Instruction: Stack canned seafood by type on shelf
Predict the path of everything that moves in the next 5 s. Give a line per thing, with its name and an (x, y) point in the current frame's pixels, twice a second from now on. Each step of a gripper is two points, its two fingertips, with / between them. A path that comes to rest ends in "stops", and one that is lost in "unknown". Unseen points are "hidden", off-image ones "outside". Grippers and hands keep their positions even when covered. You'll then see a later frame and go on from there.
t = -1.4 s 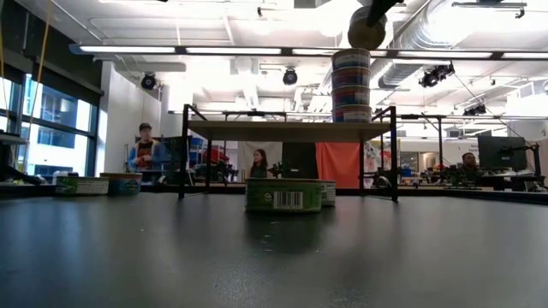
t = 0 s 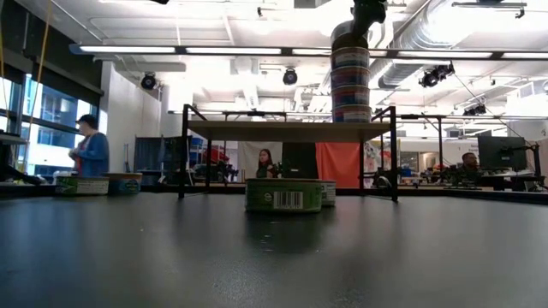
left gripper: (163, 3)/(165, 3) (163, 3)/(165, 3) (163, 3)/(165, 3) (161, 4)/(164, 4) (153, 6)/(156, 5) (146, 8)/(149, 7) outside outside (121, 93)/(125, 93) (128, 139)/(132, 139) (128, 172)/(132, 172)
right gripper: (357, 21)/(355, 38) (357, 22)/(354, 40) (356, 23)/(353, 42) (356, 24)/(353, 44) outside outside outside (390, 46)/(395, 48) (410, 71)/(420, 73) (420, 53)/(430, 56) (402, 46)/(412, 49)

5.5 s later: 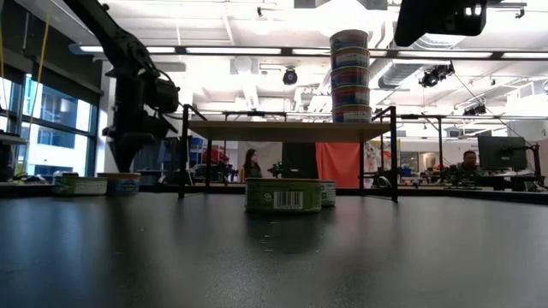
blue salmon can: (119, 184) (124, 184) (97, 185) (95, 185) (95, 185) (95, 185) (95, 185) (117, 186) (167, 190) (238, 194) (268, 196)
green tuna can: (80, 187) (68, 187) (27, 187) (21, 188) stops
left gripper: (122, 176)/(127, 176) (128, 176)/(133, 176) (100, 174)/(105, 174) (95, 165)/(101, 165) (107, 147)/(112, 147) (106, 157)/(112, 156) (101, 173)/(108, 173) (124, 173)/(131, 172) (174, 170)/(182, 169) (236, 142)/(243, 139) (239, 121)/(246, 116)
right gripper: (396, 44)/(405, 47) (393, 44)/(402, 48) (393, 44)/(402, 48) (392, 45)/(402, 48) (390, 46)/(401, 50) (386, 50)/(396, 52) (376, 48)/(386, 51) outside outside outside (455, 117)/(469, 121)

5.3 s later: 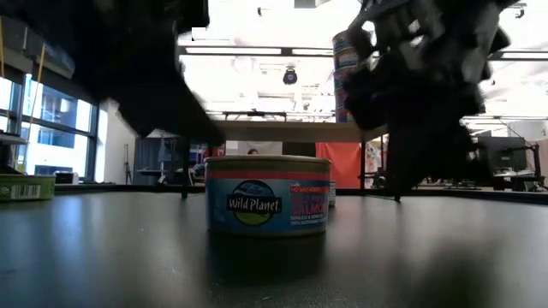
blue salmon can: (268, 196) (275, 196) (257, 183) (238, 170) (237, 168) (241, 168) (236, 144) (230, 114) (224, 83) (274, 33) (336, 1)
left gripper: (218, 146)/(225, 140) (230, 163)/(238, 157) (197, 188)/(206, 182) (165, 214)/(173, 207) (118, 147)/(126, 141) (67, 57)/(74, 52) outside outside outside outside outside
right gripper: (388, 190)/(400, 195) (342, 204)/(352, 211) (307, 134)/(314, 141) (273, 64)/(276, 70) (252, 54)/(257, 60) (235, 59)/(241, 66) (229, 56)/(240, 65) (227, 52)/(243, 62) (225, 48)/(245, 60) outside outside

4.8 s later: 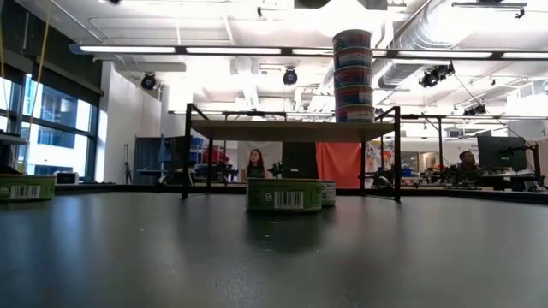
blue salmon can: (313, 1) (349, 6) (355, 15) (354, 20) (351, 22) (352, 20) (353, 20) (352, 23) hidden hidden hidden
left gripper: (115, 3)/(118, 3) outside (184, 25)/(189, 26) (183, 26)/(188, 27) (181, 27)/(187, 29) (181, 28)/(187, 29) (179, 28)/(184, 29) (168, 25)/(173, 26) (180, 32)/(185, 31) (197, 42)/(202, 38) (215, 53)/(219, 46)
right gripper: outside outside (355, 1)/(361, 10) (353, 3)/(357, 17) (352, 6)/(353, 23) (353, 4)/(354, 21) (354, 2)/(353, 19) (349, 0)/(350, 12) (332, 44)/(334, 53) (310, 100)/(315, 106) (289, 156)/(296, 159)

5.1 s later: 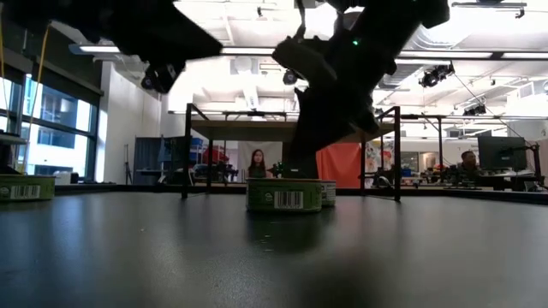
green tuna can: (283, 195) (285, 200) (286, 204) (287, 207) (282, 202) (257, 184) (213, 163) (193, 165) (187, 167) (190, 157) (278, 118)
left gripper: (218, 55)/(223, 47) (234, 76)/(240, 65) (250, 98)/(257, 84) (260, 123)/(268, 106) (247, 159)/(255, 145) (218, 203)/(226, 190) (158, 207)/(167, 195) (104, 145)/(112, 138) (93, 122)/(100, 115) (102, 110)/(108, 103) (128, 81)/(133, 74)
right gripper: (285, 167)/(292, 169) (326, 170)/(334, 173) (368, 172)/(377, 177) (395, 173)/(405, 178) (364, 165)/(374, 172) (317, 117)/(328, 126) (251, 34)/(261, 43) (197, 44)/(222, 61) (171, 117)/(224, 143) (182, 135)/(223, 138) (277, 107)/(300, 101)

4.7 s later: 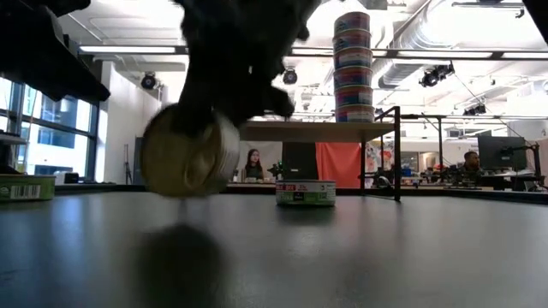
green tuna can: (190, 151) (337, 97) (316, 91) (306, 95) (311, 107) (315, 108) (319, 108) (318, 113) stops
left gripper: (104, 101)/(110, 94) (143, 68)/(148, 60) (172, 65)/(178, 57) (189, 65)/(194, 57) (184, 73)/(189, 64) (178, 79)/(183, 71) (177, 80)/(182, 73) (175, 80)/(181, 73) (168, 80)/(173, 73) (170, 80)/(176, 72) (164, 87)/(170, 80)
right gripper: (187, 134)/(219, 127) (337, 89)/(355, 84) (317, 80)/(328, 89) (307, 81)/(314, 98) (313, 94)/(320, 113) (318, 97)/(326, 117) (325, 97)/(337, 118) (333, 108)/(349, 121) (334, 95)/(355, 108) (325, 115)/(346, 124) (320, 115)/(341, 126)

